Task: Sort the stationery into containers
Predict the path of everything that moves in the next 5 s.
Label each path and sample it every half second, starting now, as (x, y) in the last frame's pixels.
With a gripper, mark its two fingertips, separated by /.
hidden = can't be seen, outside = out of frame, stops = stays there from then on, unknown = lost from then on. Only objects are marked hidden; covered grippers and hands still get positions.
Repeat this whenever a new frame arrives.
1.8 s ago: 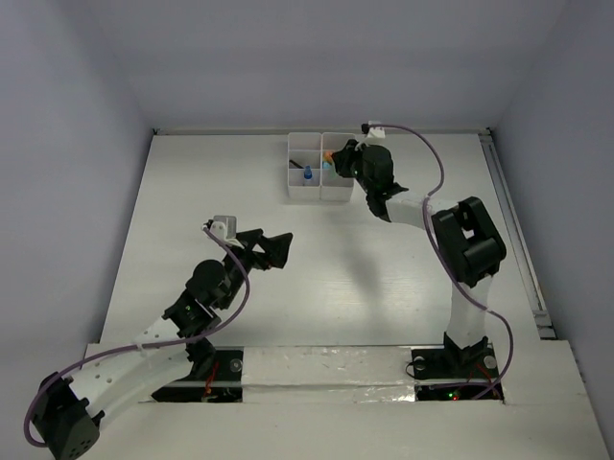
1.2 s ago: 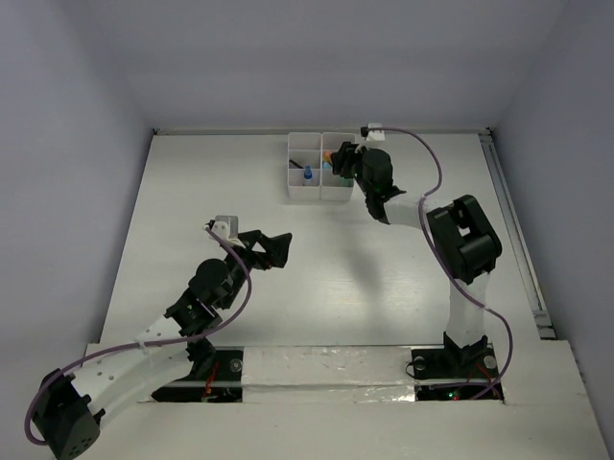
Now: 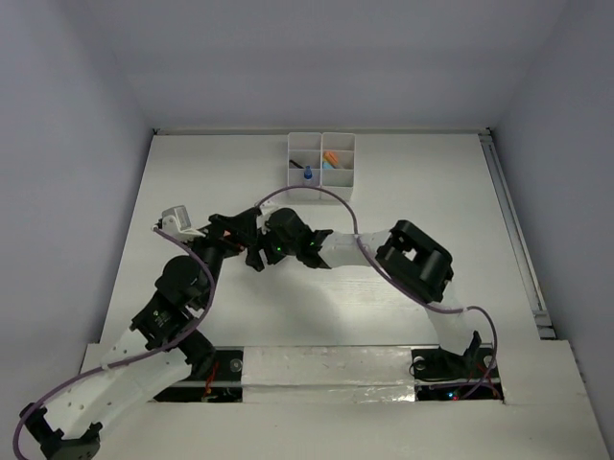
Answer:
orange highlighter: hidden hidden hidden (270, 242) (291, 244) (290, 244) (289, 244) (287, 251) (291, 245) (297, 228) (298, 226)
translucent orange highlighter cap: hidden hidden hidden hidden hidden hidden hidden (296, 261) (301, 250) (308, 233) (309, 232)
robot's left gripper: (226, 218)/(255, 208) (233, 207)/(265, 197) (229, 204)/(260, 192) (242, 216)/(264, 207) (270, 234)/(283, 228) (280, 229)/(287, 225) (283, 226)/(285, 225) (285, 228)/(287, 228) (265, 213)/(279, 213) (268, 232)/(281, 234) (287, 229)/(304, 240)
robot's right gripper: (245, 263)/(263, 250) (233, 257)/(248, 243) (237, 248)/(241, 245) (286, 262)/(291, 259) (297, 257)/(302, 254) (295, 256)/(300, 254) (292, 255)/(297, 252) (296, 261)/(300, 259) (310, 262)/(315, 259) (318, 239)/(322, 237) (315, 244)/(318, 242)

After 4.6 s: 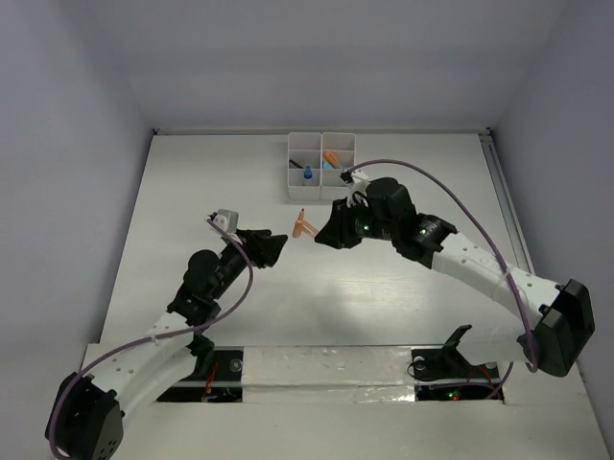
orange highlighter: (298, 224) (298, 227) (296, 228) (296, 228) (297, 230) (297, 229) (297, 229) (297, 235) (297, 240) (302, 239) (322, 212)
translucent orange highlighter cap: (309, 229) (309, 233) (307, 235) (307, 232) (305, 225) (303, 222) (300, 219) (300, 226) (300, 232) (304, 232) (325, 206)
robot's left gripper: (271, 230)/(285, 235) (289, 229)/(303, 238) (297, 235)/(300, 237) (296, 236)/(300, 238) (296, 239)/(300, 241) (294, 239)/(297, 242) (296, 240)/(299, 242) (296, 238)/(299, 240) (297, 241)/(301, 243) (297, 250)/(301, 252) (285, 216)/(301, 222)
robot's right gripper: (315, 239)/(319, 237) (316, 244)/(320, 243) (317, 244)/(320, 242) (320, 231)/(323, 230) (311, 205)/(315, 203) (301, 196)/(305, 195) (301, 203)/(304, 201) (295, 216)/(298, 215) (293, 223)/(297, 221) (297, 232)/(301, 231) (320, 217)/(324, 217)

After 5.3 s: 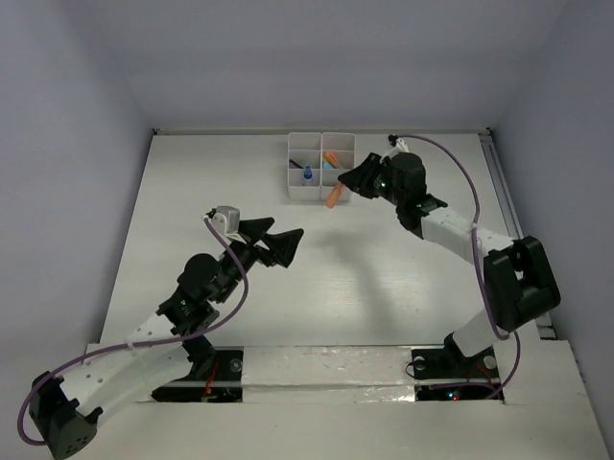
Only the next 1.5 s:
orange highlighter: (334, 195) (338, 190) (342, 185) (344, 182)
translucent orange highlighter cap: (338, 190) (341, 186) (345, 182) (347, 179)
robot's left gripper: (272, 218)/(301, 228) (270, 226)/(301, 234) (265, 227)/(297, 232) (262, 224)/(293, 226)
robot's right gripper: (339, 178)/(342, 179) (350, 150)/(355, 151) (340, 155)/(357, 156) (355, 136)/(384, 138)

